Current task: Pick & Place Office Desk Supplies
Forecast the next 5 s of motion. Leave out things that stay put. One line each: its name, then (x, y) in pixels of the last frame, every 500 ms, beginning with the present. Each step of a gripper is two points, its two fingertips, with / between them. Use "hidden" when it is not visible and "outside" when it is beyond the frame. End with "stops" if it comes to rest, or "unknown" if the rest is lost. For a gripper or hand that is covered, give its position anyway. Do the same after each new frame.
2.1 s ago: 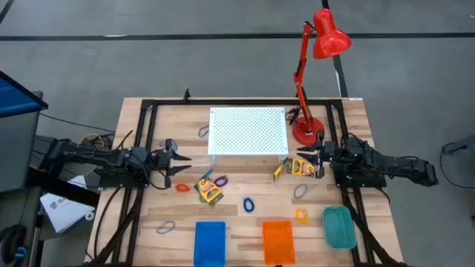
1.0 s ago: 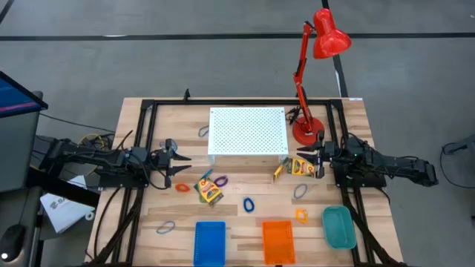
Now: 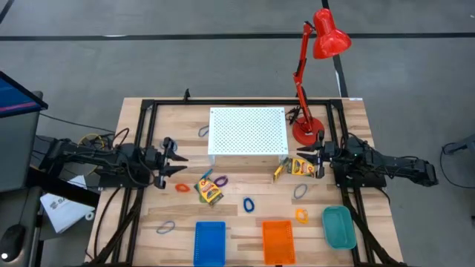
robot's left gripper: (189, 159)/(188, 165) (188, 151)/(188, 157) (196, 157)/(196, 163) (180, 181)/(178, 187) (187, 182)/(186, 190) (214, 188)/(215, 195) (209, 199)/(210, 208) stops
robot's right gripper: (296, 154)/(296, 150) (297, 152)/(297, 149) (304, 163)/(302, 160) (311, 181)/(308, 178) (310, 202)/(307, 198) (277, 224)/(276, 220) (277, 215)/(275, 212) (278, 198)/(270, 193) (280, 192)/(271, 183) (283, 181)/(275, 171) (282, 177)/(274, 167)

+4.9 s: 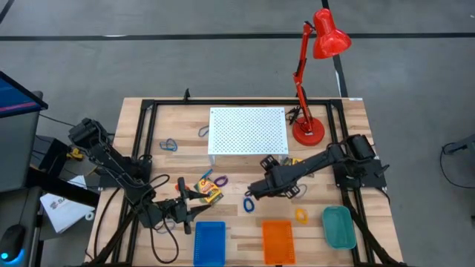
teal plastic basket: (338, 227) (338, 227) (338, 227) (338, 227) (338, 227) (338, 227) (338, 227) (337, 227) (336, 227) (327, 238) (322, 240)
robot's right gripper: (283, 177)/(275, 167) (280, 176)/(277, 171) (281, 179)/(280, 177) (284, 192)/(283, 190) (300, 216)/(299, 214) (319, 234)/(319, 232) (325, 229)/(326, 227) (331, 230)/(332, 229) (336, 232)/(338, 230) (344, 227)/(346, 226) (338, 231)/(340, 230)

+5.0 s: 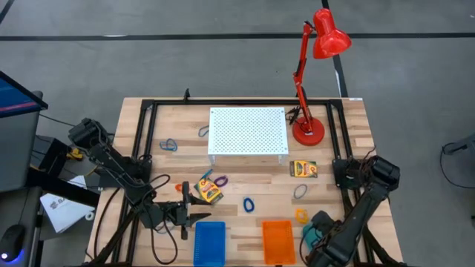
robot's right gripper: (338, 231)/(340, 230) (331, 238)/(333, 237) (318, 239)/(320, 237) (320, 240)/(323, 237) (322, 236)/(325, 233) (308, 236)/(310, 233) (298, 236)/(301, 233) (298, 236)/(300, 232) (307, 234)/(309, 231) (307, 238)/(310, 235) (311, 236)/(314, 233)

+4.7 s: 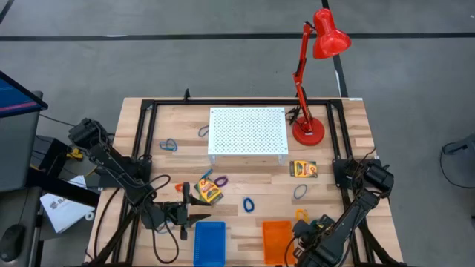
robot's right gripper: (310, 236)/(313, 233) (312, 237)/(315, 234) (316, 234)/(319, 230) (312, 236)/(315, 232) (315, 236)/(318, 233) (318, 239)/(321, 236) (308, 229)/(311, 226) (300, 198)/(304, 193) (304, 179)/(311, 175) (305, 165)/(310, 164) (294, 172)/(299, 170)

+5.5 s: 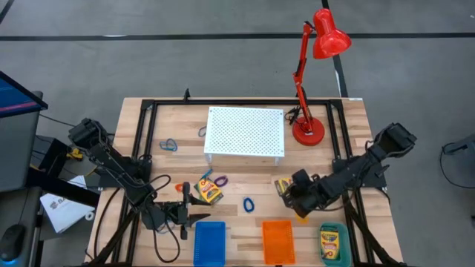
yellow crayon box: (289, 185) (289, 185) (289, 185) (286, 188) (280, 193) (276, 195) (277, 197) (273, 192) (273, 193) (275, 201) (274, 195)
robot's left gripper: (211, 205)/(211, 214) (211, 210)/(210, 219) (219, 210)/(217, 219) (225, 212)/(223, 221) (228, 208)/(226, 217) (227, 202)/(226, 211) (236, 203)/(235, 211) (236, 198)/(235, 207) (236, 199)/(235, 207) stops
robot's right gripper: (288, 189)/(292, 186) (295, 182)/(299, 179) (299, 184)/(304, 182) (297, 185)/(302, 183) (286, 188)/(290, 185) (282, 185)/(286, 182) (286, 191)/(290, 189) (276, 180)/(280, 178) (277, 183)/(280, 180) (285, 195)/(289, 192) (284, 192)/(288, 190)

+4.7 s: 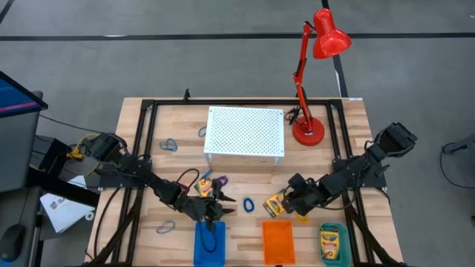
yellow crayon box: (277, 203) (272, 190) (254, 193) (252, 197) (250, 202) (251, 200) (251, 200) stops
blue elastic band: (249, 205) (249, 205) (245, 208) (242, 215) (241, 222) stops
robot's left gripper: (236, 201)/(235, 209) (236, 203)/(235, 211) (236, 206)/(234, 214) (236, 206)/(234, 214) (236, 206)/(234, 214) (235, 203)/(234, 211) (241, 187)/(242, 200) (246, 192)/(244, 206) (245, 201)/(244, 206) (245, 202)/(245, 204) (247, 201)/(246, 202)
robot's right gripper: (286, 198)/(290, 195) (280, 182)/(284, 180) (264, 191)/(267, 189) (265, 193)/(265, 192) (260, 196)/(260, 196) (262, 193)/(262, 193) (262, 196)/(262, 196) (260, 198)/(260, 198) (260, 197)/(260, 197) (258, 197)/(258, 197) (258, 202)/(258, 202)

